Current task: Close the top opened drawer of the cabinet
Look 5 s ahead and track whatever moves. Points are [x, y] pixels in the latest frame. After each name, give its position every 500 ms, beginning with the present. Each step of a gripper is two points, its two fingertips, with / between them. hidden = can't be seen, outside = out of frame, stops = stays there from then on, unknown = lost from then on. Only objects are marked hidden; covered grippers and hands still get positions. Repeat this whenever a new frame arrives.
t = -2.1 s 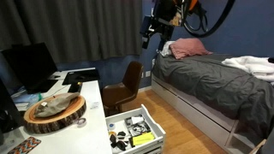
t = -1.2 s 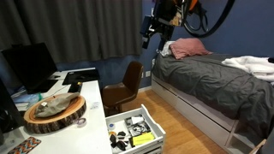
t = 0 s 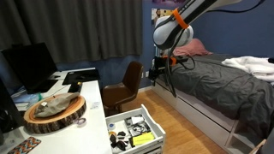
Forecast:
white drawer with yellow pad and cables: [130, 131] [130, 131] [130, 131] [130, 131] [130, 131] [130, 131] [130, 131] [130, 131] [130, 131] [129, 132] [123, 133]
gripper: [165, 82]/[154, 85] [166, 93]/[155, 97] [166, 97]/[156, 101] [166, 97]/[156, 101] [165, 99]/[155, 103] [163, 105]/[153, 109] [160, 110]/[152, 113] [155, 112]/[152, 113] [151, 113]/[150, 113] [149, 112]/[148, 112] [143, 114]/[143, 114]

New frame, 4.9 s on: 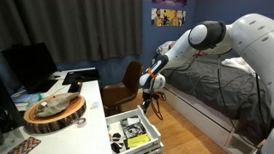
white drawer with yellow pad and cables: [125, 133] [117, 135] [111, 137] [109, 138] [109, 138] [108, 139] hidden hidden hidden hidden hidden
gripper: [145, 113]/[145, 113] [140, 118]/[140, 118] [133, 120]/[133, 120] [132, 120]/[132, 120] [132, 120]/[132, 120] [130, 120]/[130, 120] [126, 121]/[126, 121] [111, 125]/[111, 125] [110, 125]/[110, 125] [109, 126]/[109, 126] [108, 127]/[108, 127]

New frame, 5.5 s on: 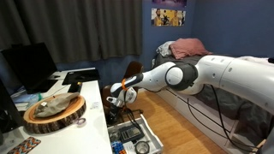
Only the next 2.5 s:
gripper: [106, 129]/[106, 129] [107, 128]/[107, 128] [113, 119]/[113, 121] [121, 114]/[119, 118] [123, 111]/[120, 115] [126, 105]/[123, 110]

